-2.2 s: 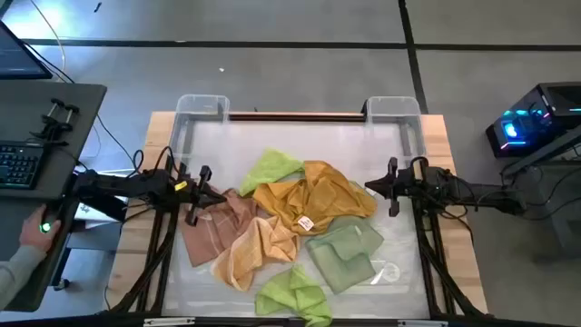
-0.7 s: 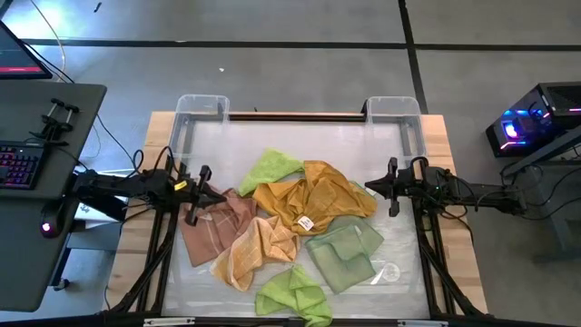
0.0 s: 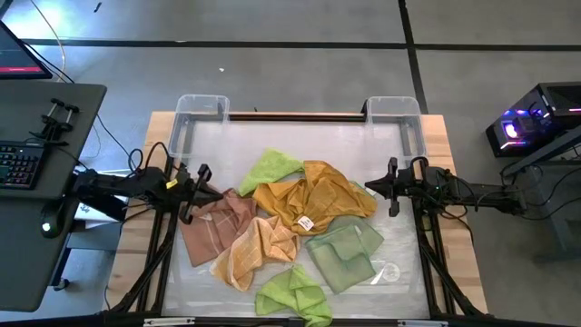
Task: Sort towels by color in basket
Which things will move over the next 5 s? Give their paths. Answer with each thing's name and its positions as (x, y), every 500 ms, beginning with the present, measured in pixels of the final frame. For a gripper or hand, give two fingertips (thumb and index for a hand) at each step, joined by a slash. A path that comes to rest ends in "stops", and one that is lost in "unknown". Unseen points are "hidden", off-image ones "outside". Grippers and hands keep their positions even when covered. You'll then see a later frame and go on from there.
dusty pink towel: (219, 227) (219, 227) (219, 227) (219, 227) (220, 228) (218, 227) (239, 204) (261, 182) (281, 167) (300, 159) (300, 162)
robot's left gripper: (223, 198)/(223, 198) (233, 198)/(233, 198) (221, 208)/(222, 209) (212, 209)/(223, 216) (215, 210)/(224, 216) (219, 211)/(219, 212) (222, 202)/(222, 202) (238, 174)/(238, 174) (262, 156)/(262, 156) (280, 149)/(280, 149) (287, 147)/(287, 147)
robot's right gripper: (365, 185)/(365, 185) (365, 185)/(365, 185) (365, 185)/(365, 185) (365, 185)/(365, 185) (365, 185)/(365, 185) (365, 185)/(365, 185) (365, 185)/(365, 185) (365, 184)/(365, 184) (388, 160)/(388, 160) (375, 150)/(374, 148) (333, 160)/(336, 144)

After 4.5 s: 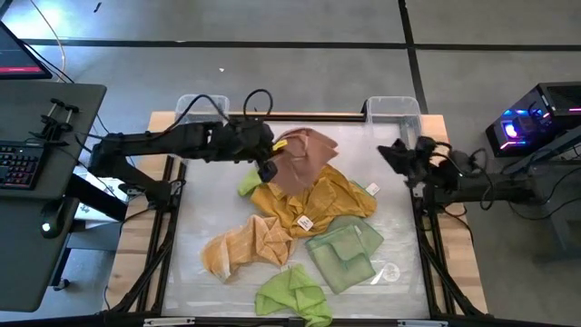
dusty pink towel: (300, 159) (300, 162) (301, 165) (304, 165) (330, 156) (395, 122) (398, 129) (395, 133) stops
robot's left gripper: (280, 149)/(280, 149) (287, 147)/(287, 147) (302, 144)/(302, 144) (303, 141)/(304, 144) (295, 136)/(297, 145) (291, 134)/(294, 143) (291, 135)/(294, 143) (291, 135)/(294, 143) (291, 135)/(294, 143) (277, 141)/(281, 149) (276, 161)/(280, 168)
robot's right gripper: (375, 150)/(374, 148) (333, 160)/(336, 144) (300, 157)/(304, 140) (297, 153)/(298, 150) (326, 149)/(328, 147) (401, 106)/(404, 104) (394, 117)/(400, 115) (393, 118)/(403, 117) (390, 119)/(405, 117) (355, 126)/(365, 122) (333, 159)/(342, 150)

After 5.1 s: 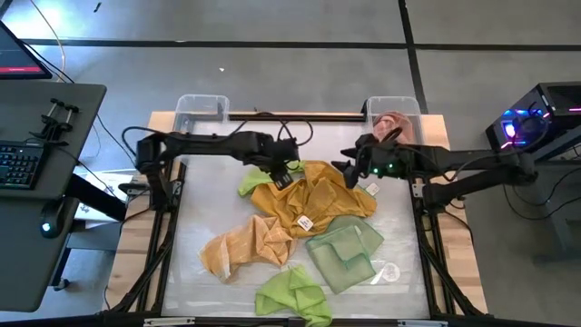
lime green towel: (270, 172) (270, 172) (268, 173) (263, 163) (232, 127) (207, 107) (205, 121) (206, 132) stops
passerby's left hand: outside outside outside outside outside outside outside outside (244, 16)/(237, 26) (214, 3)/(208, 7) (201, 15)/(194, 24)
passerby's right hand: outside outside outside outside outside outside outside outside (249, 10)/(252, 29) (284, 42)/(290, 51) (239, 61)/(244, 67)
robot's left gripper: (275, 163)/(279, 170) (270, 161)/(277, 170) (274, 169)/(276, 174) (275, 154)/(275, 155) (244, 109)/(244, 109) (195, 92)/(195, 92) (194, 112)/(196, 113) (184, 114)/(195, 120) (206, 117)/(214, 124) (235, 137)/(240, 145) (246, 158)/(250, 166)
robot's right gripper: (332, 162)/(341, 153) (334, 169)/(343, 160) (335, 169)/(344, 161) (335, 167)/(345, 159) (337, 162)/(347, 154) (337, 160)/(348, 152) (337, 161)/(348, 153) (337, 161)/(348, 153) (335, 189)/(341, 178) (349, 236)/(348, 221) (354, 254)/(355, 240)

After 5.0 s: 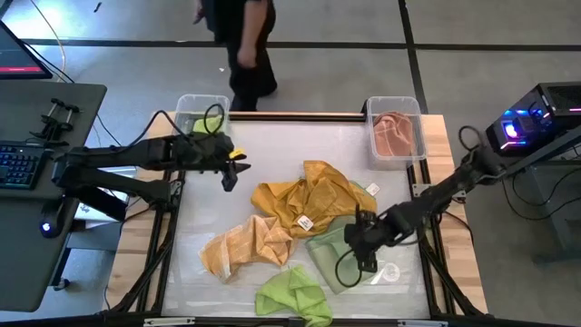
pale green mesh towel: (344, 253) (340, 251) (326, 223) (311, 196) (296, 169) (291, 166) (286, 164) (229, 127) (192, 110) (202, 128) (204, 133)
passerby's left hand: (201, 15)/(194, 24) outside outside outside (134, 14)/(136, 25) outside outside outside outside outside outside
passerby's right hand: (239, 61)/(244, 67) (202, 89)/(206, 96) (195, 66)/(205, 73) (189, 43)/(204, 50) (182, 20)/(203, 26) (214, 29)/(228, 35) (246, 38)/(253, 45) (194, 22)/(200, 29) (150, 9)/(156, 15) outside outside
robot's left gripper: (246, 158)/(250, 166) (248, 162)/(251, 170) (251, 168)/(253, 177) (272, 171)/(271, 184) (294, 163)/(295, 183) (302, 168)/(303, 185) (288, 163)/(288, 164) (217, 112)/(217, 112) (186, 108)/(186, 108) (191, 114)/(198, 118) (185, 113)/(197, 119)
robot's right gripper: (354, 254)/(355, 240) (348, 260)/(348, 255) (346, 243)/(346, 242) (318, 196)/(318, 196) (302, 168)/(302, 168) (301, 174)/(301, 173) (303, 160)/(304, 155) (316, 141)/(317, 134) stops

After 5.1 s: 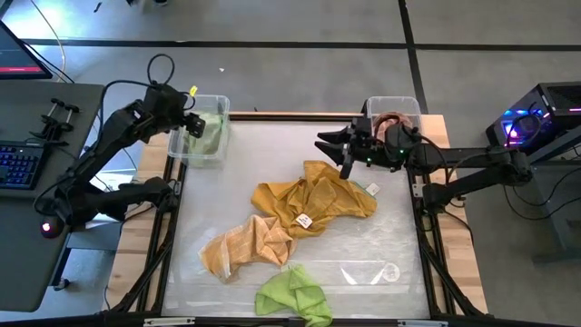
mustard towel with white tag: (329, 197) (329, 197) (329, 197) (329, 197) (329, 198) (330, 190) (344, 143) (399, 103) (413, 111) (395, 124) (389, 130)
robot's left gripper: (184, 110)/(197, 116) (203, 131)/(210, 134) (201, 119)/(206, 121) (213, 120)/(217, 123) (225, 126)/(228, 131) (233, 124)/(235, 129) (243, 125)/(245, 131) (249, 129)/(252, 135) (257, 124)/(259, 129) stops
robot's right gripper: (315, 143)/(317, 136) (315, 144)/(318, 137) (317, 159)/(321, 154) (319, 180)/(327, 173) (322, 195)/(322, 194) (325, 171)/(326, 171) (367, 104)/(367, 104) (439, 52)/(439, 52) (420, 71)/(420, 71) (414, 93)/(414, 93) (409, 123)/(409, 123)

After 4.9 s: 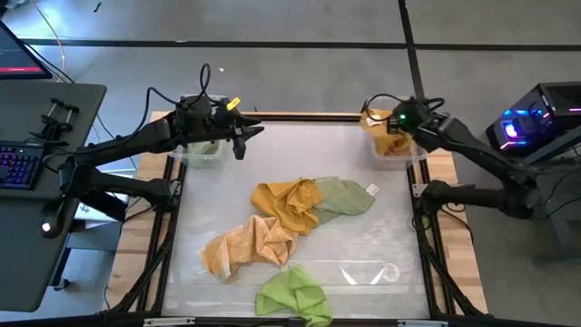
robot's left gripper: (261, 122)/(263, 128) (261, 122)/(263, 127) (261, 122)/(263, 128) (261, 122)/(263, 128) (261, 122)/(263, 128) (261, 122)/(263, 128) (261, 122)/(263, 128) (260, 125)/(263, 130) (268, 139)/(270, 145) (275, 152)/(276, 158) (276, 163)/(277, 169)
robot's right gripper: (413, 117)/(413, 117) (405, 132)/(410, 131) (396, 123)/(408, 121) (383, 134)/(389, 134) (386, 137)/(390, 138) (403, 126)/(407, 126) (404, 137)/(408, 137) (406, 124)/(414, 123) (364, 139)/(371, 133) (336, 186)/(340, 177) (333, 192)/(334, 191)

